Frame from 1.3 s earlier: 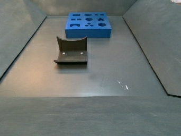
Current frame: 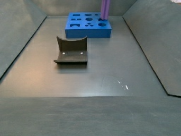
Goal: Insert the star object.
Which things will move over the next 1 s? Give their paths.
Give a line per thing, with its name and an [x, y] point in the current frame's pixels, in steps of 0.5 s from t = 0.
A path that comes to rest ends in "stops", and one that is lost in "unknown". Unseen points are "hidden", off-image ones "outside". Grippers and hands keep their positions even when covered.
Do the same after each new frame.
purple star peg: [105, 8] [103, 9] [101, 10]

